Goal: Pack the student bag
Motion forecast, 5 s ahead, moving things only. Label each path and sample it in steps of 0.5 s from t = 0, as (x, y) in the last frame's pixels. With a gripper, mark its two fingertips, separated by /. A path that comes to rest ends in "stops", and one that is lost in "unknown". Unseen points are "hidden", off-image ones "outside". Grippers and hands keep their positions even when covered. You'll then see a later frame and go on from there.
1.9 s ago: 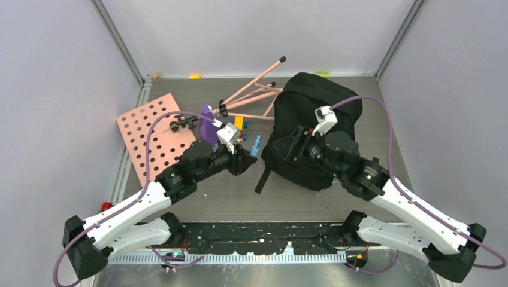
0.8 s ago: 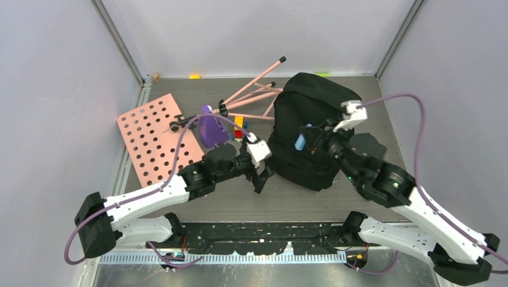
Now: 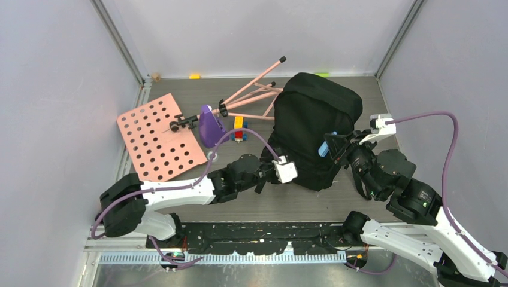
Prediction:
light blue pen-like item: (327, 144) (327, 144) (311, 154) (303, 153) (297, 150) (297, 150) hidden hidden hidden hidden hidden
robot's left gripper: (286, 151)/(292, 167) (288, 152)/(292, 162) (292, 150)/(293, 150) (292, 147)/(292, 148) (290, 147)/(290, 147) (290, 147)/(290, 147) (289, 147)/(289, 147) (281, 137)/(287, 147) (229, 144)/(247, 152) (211, 158)/(225, 159) (215, 154)/(226, 155)
robot's right gripper: (325, 135)/(328, 134) (325, 135)/(328, 134) (307, 146)/(310, 145) (293, 157)/(296, 155) (294, 149)/(297, 146) (297, 152)/(300, 150) (294, 155)/(301, 149) (297, 154)/(312, 145) (294, 149)/(309, 141) stops

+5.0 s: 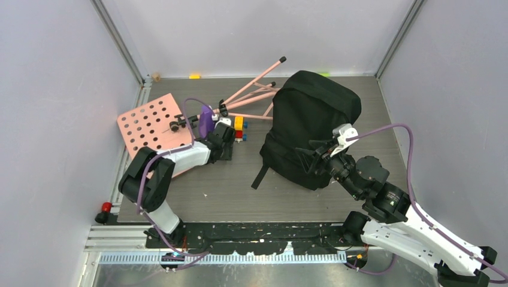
small clear tape roll: hidden hidden hidden (249, 159) (263, 168) (269, 166) (269, 164) (290, 159) (318, 152) (328, 150) (326, 152)
robot's left gripper: (216, 154)/(226, 154) (225, 159)/(233, 159) (234, 162)/(234, 162) (241, 161)/(241, 161) (267, 175)/(267, 176) (270, 171)/(271, 171) (273, 169)/(273, 170) (258, 151)/(274, 172) (280, 146)/(289, 165) (288, 148)/(294, 163) (290, 152)/(292, 157)
robot's right gripper: (295, 149)/(308, 141) (295, 149)/(308, 142) (297, 148)/(308, 142) (297, 137)/(310, 136) (263, 153)/(274, 154) (268, 158)/(274, 160) (271, 160)/(272, 160) (299, 145)/(300, 145) (326, 145)/(327, 145) (331, 146)/(332, 146) (331, 146)/(332, 146)

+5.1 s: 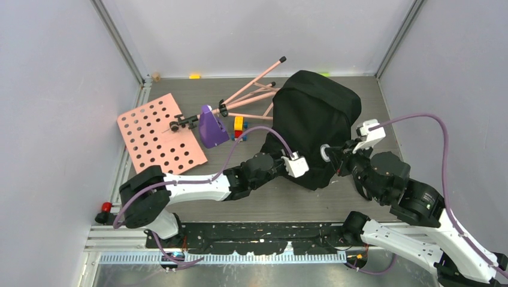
small clear tape roll: (325, 152) (303, 167) (299, 161) hidden hidden hidden hidden hidden hidden hidden hidden
robot's left gripper: (291, 151)/(291, 151) (291, 148)/(291, 148) (290, 150)/(290, 150) (289, 149)/(290, 149) (290, 149)/(290, 150) (291, 148)/(291, 148) (291, 147)/(291, 148) (292, 143)/(302, 160) (296, 175)/(308, 183) (303, 178)/(316, 184) (311, 173)/(324, 179)
robot's right gripper: (327, 148)/(327, 148) (303, 165)/(304, 164) (296, 156)/(296, 155) (296, 152)/(297, 151) (301, 155)/(302, 155) (307, 159)/(310, 156) (310, 160)/(322, 150) (315, 126)/(336, 120) (327, 101)/(353, 97) (330, 107)/(353, 103) (345, 130)/(367, 134)

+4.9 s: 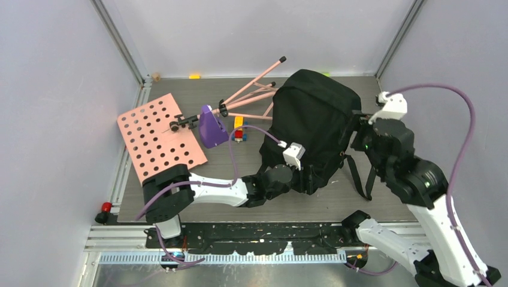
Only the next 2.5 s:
robot's left gripper: (310, 174)/(323, 180) (319, 174)/(319, 174) (318, 174)/(318, 174) (308, 170)/(308, 170) (274, 152)/(275, 152) (262, 148)/(266, 149)
robot's right gripper: (343, 125)/(366, 128) (328, 159)/(344, 165) (318, 165)/(330, 170) (324, 166)/(325, 166) (329, 164)/(329, 164) (328, 162)/(329, 163)

